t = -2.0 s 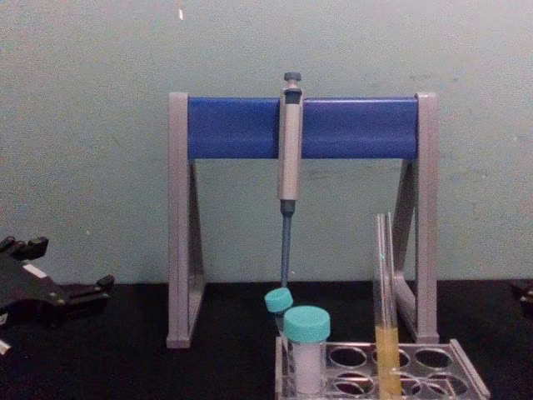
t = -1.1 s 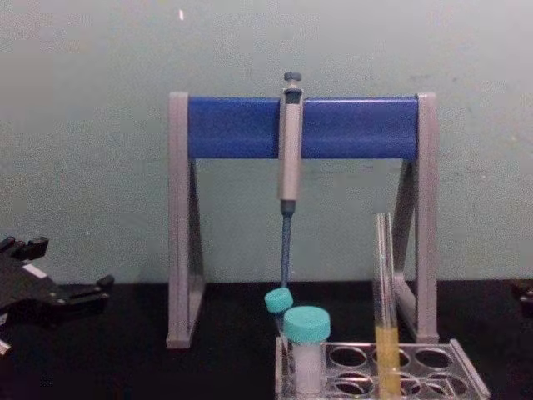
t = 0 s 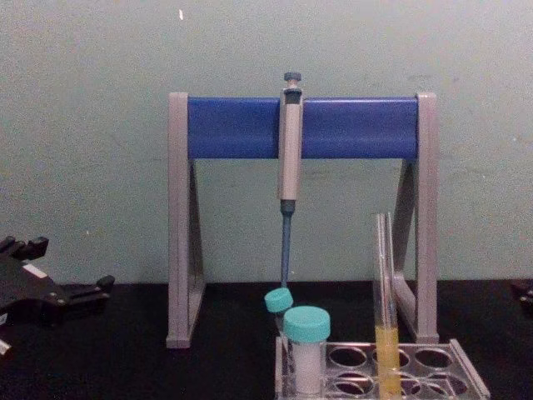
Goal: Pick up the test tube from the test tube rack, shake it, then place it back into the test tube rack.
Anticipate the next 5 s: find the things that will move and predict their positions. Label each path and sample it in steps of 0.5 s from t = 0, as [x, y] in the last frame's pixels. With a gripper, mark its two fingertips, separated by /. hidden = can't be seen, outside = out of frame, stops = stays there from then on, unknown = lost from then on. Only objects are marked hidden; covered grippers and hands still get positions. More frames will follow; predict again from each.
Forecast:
robot's right gripper: [518, 286]/outside [518, 286]/outside [519, 286]/outside [514, 290]/outside [478, 299]/outside [418, 304]/[466, 272] [370, 294]/[415, 270] [355, 280]/[398, 263] [349, 278]/[392, 264] [348, 285]/[391, 271] [349, 284]/[390, 270]

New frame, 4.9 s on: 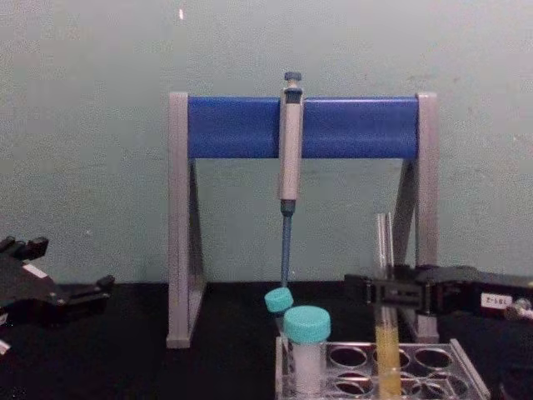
glass test tube with yellow liquid: [386, 313] [386, 313] [391, 312] [393, 306] [394, 300] [399, 270] [406, 223] [410, 212] [448, 219] [405, 223] [386, 222]
robot's right gripper: [348, 284]/[391, 270] [356, 281]/[382, 272] [367, 278]/[377, 275] [367, 275]/[377, 272] [369, 272]/[379, 267] [374, 233]/[384, 227] [383, 184]/[394, 179] [387, 175]/[398, 170] [425, 181]/[436, 176] [387, 194]/[398, 188] [347, 177]/[358, 172]

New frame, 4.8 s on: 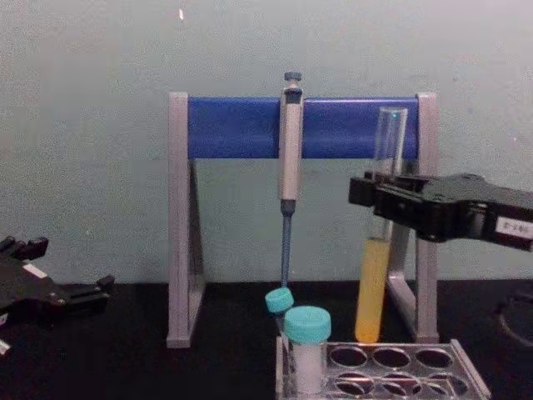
glass test tube with yellow liquid: [380, 225] [395, 217] [410, 210] [432, 216] [430, 235] [391, 231] [377, 211] [407, 202] [434, 207] [451, 218] [427, 235]
robot's right gripper: [354, 186]/[365, 180] [363, 170]/[375, 165] [389, 169]/[400, 165] [410, 175]/[422, 170] [416, 196]/[428, 191] [362, 195]/[374, 190] [347, 176]/[359, 171] [391, 164]/[403, 160] [404, 167]/[416, 162] [436, 182]/[449, 177] [397, 196]/[409, 190]

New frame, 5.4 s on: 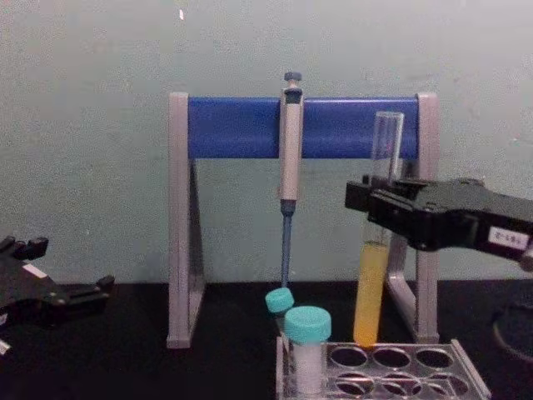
glass test tube with yellow liquid: [376, 229] [393, 221] [407, 214] [409, 211] [408, 206] [412, 215] [410, 235] [405, 254] [402, 274] [401, 293] [398, 304]
robot's right gripper: [353, 191]/[365, 185] [369, 178]/[381, 173] [385, 178]/[398, 173] [386, 174]/[398, 169] [386, 170]/[398, 165] [390, 172]/[402, 167] [387, 199]/[399, 194] [382, 213]/[394, 208] [379, 237]/[391, 231] [378, 255]/[390, 250] [375, 271]/[387, 266]

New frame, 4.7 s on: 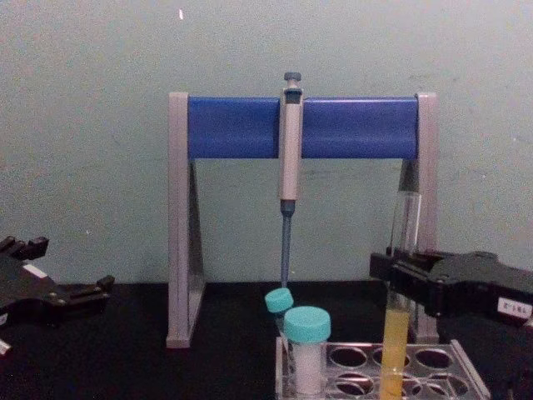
glass test tube with yellow liquid: [399, 298] [398, 308] [397, 313] [395, 314] [390, 314] [386, 314] [382, 313] stops
robot's right gripper: [377, 261]/[389, 256] [374, 276]/[386, 270] [374, 283]/[386, 277] [375, 284]/[386, 277] [361, 289]/[393, 272] [353, 295]/[403, 268] [381, 294]/[431, 265] [491, 277]/outside [488, 343]/outside [474, 366]/outside [475, 365]/outside

